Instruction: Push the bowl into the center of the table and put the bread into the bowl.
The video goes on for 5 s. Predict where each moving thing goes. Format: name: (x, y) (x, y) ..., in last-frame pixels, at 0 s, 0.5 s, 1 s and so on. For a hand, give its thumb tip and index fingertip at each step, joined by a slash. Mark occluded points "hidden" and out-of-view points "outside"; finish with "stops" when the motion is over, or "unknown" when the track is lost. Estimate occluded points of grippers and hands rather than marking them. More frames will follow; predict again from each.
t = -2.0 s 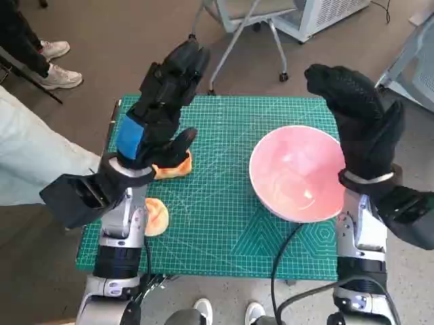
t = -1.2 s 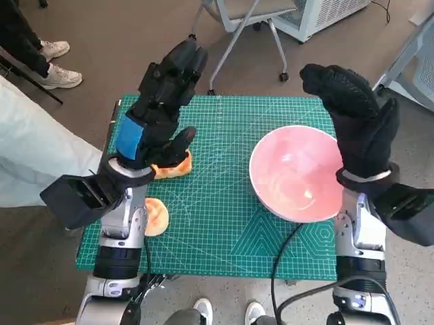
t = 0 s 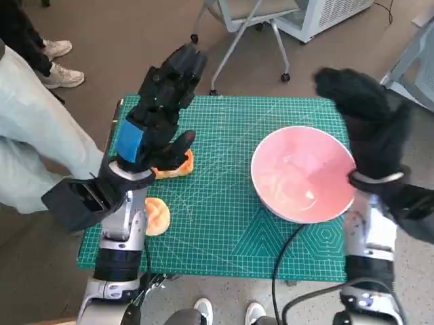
pink bowl: (302, 174) (302, 174) (302, 174) (302, 174) (298, 172) (276, 164) (260, 165) (245, 167) (239, 167) stops
left robot hand: (193, 133)/(203, 56) (190, 133)/(199, 56) (186, 135)/(194, 58) (183, 137)/(190, 59) (176, 138)/(182, 61) (164, 144)/(165, 65) (159, 146)/(154, 68) (157, 146)/(152, 67) (162, 145)/(157, 69) (169, 143)/(166, 69) (186, 134)/(187, 57)
right robot hand: (406, 104)/(319, 74) (433, 116)/(384, 83) (423, 127)/(379, 102) (412, 138)/(374, 122) (395, 145)/(362, 133) (371, 139)/(337, 127) (352, 131)/(319, 122) (336, 126)/(302, 118) (334, 116)/(299, 108) (352, 89)/(312, 80) (361, 77)/(301, 58)

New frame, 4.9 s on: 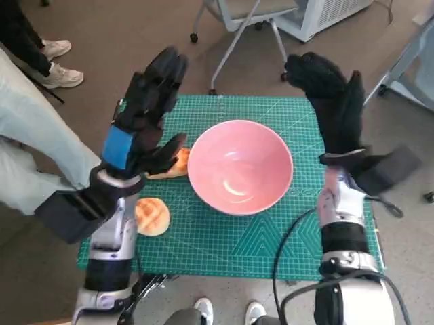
long bread roll: (165, 164) (165, 164) (165, 164) (165, 164) (165, 164) (165, 164) (165, 164) (165, 164) (165, 164) (165, 163) (161, 152)
left robot hand: (183, 135)/(184, 58) (197, 131)/(200, 51) (199, 131)/(205, 49) (179, 139)/(182, 52) (167, 148)/(172, 69) (159, 159)/(171, 96) (151, 169)/(170, 123) (155, 175)/(177, 127) (156, 179)/(177, 136) (157, 178)/(176, 143) (155, 166)/(170, 133)
right robot hand: (357, 73)/(303, 56) (376, 95)/(294, 68) (368, 104)/(284, 74) (368, 104)/(284, 74) (370, 103)/(286, 74) (373, 102)/(289, 73) (376, 102)/(293, 72) (376, 102)/(293, 72) (376, 105)/(293, 75) stops

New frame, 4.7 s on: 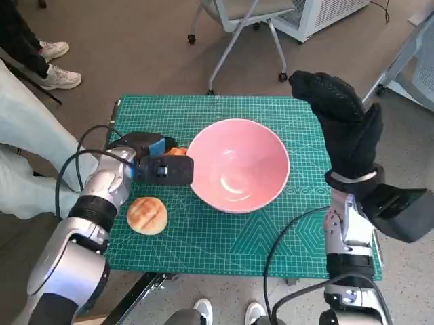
long bread roll: (165, 162) (158, 145) (151, 127) (163, 120) (204, 128) (215, 149) (225, 170) (231, 183) stops
left robot hand: (157, 177)/(175, 144) (153, 160)/(166, 126) (148, 142)/(157, 107) (158, 135)/(171, 100) (189, 142)/(218, 108) (197, 154)/(230, 121) (205, 166)/(242, 134) (195, 176)/(233, 135) (155, 181)/(193, 118) (120, 208)/(160, 143) (117, 227)/(160, 167)
right robot hand: (376, 106)/(294, 76) (377, 106)/(295, 76) (377, 106)/(295, 76) (377, 107)/(294, 77) (376, 107)/(293, 78) (379, 110)/(295, 81) (381, 113)/(298, 84) (382, 115)/(298, 86) (379, 114)/(296, 85) (376, 115)/(294, 86) (374, 114)/(292, 87)

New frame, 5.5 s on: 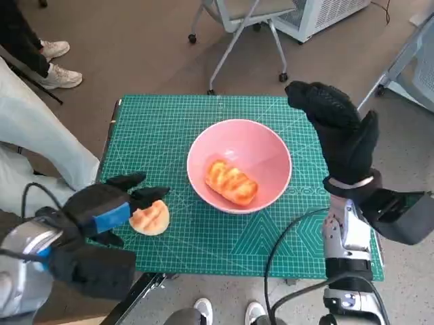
round bread bun: (149, 217) (150, 213) (151, 210) (152, 206) (147, 203) (139, 184) (160, 152) (216, 147) (249, 153) (251, 160) (248, 161)
left robot hand: (122, 244)/(168, 190) (130, 237)/(171, 189) (138, 230)/(174, 188) (144, 223)/(176, 188) (138, 217)/(169, 191) (127, 200)/(161, 169) (141, 170)/(184, 132) (195, 161)/(241, 129) (231, 163)/(274, 139) (232, 170)/(276, 143) (223, 171)/(258, 119)
right robot hand: (373, 113)/(290, 87) (374, 114)/(292, 87) (375, 114)/(293, 88) (376, 114)/(294, 89) (380, 114)/(297, 87) (383, 113)/(299, 86) (381, 114)/(299, 87) (382, 114)/(299, 87) (385, 115)/(302, 88) (386, 116)/(303, 88) (389, 115)/(304, 86)

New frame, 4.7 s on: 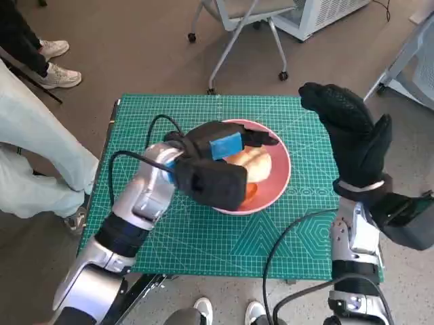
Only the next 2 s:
left robot hand: (230, 173)/(277, 142) (218, 169)/(246, 104) (206, 165)/(216, 66) (199, 154)/(203, 56) (193, 143)/(190, 45)
right robot hand: (387, 116)/(304, 88) (390, 115)/(304, 85) (393, 113)/(304, 83) (393, 104)/(300, 73) (393, 94)/(297, 63)

